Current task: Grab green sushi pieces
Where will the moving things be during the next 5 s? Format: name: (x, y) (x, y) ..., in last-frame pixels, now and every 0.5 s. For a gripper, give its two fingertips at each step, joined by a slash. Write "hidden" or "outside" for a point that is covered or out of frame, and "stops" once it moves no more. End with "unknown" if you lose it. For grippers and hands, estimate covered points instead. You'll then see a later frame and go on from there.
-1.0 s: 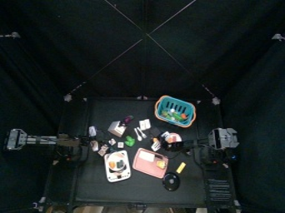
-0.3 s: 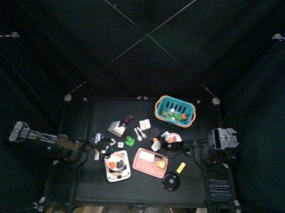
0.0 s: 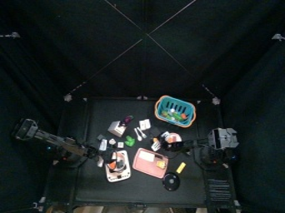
robot's left gripper: (120, 153)/(116, 164) (116, 156)/(116, 167) (116, 152)/(123, 160) (117, 157)/(125, 162) (114, 162)/(124, 165) (115, 162)/(125, 164) stops

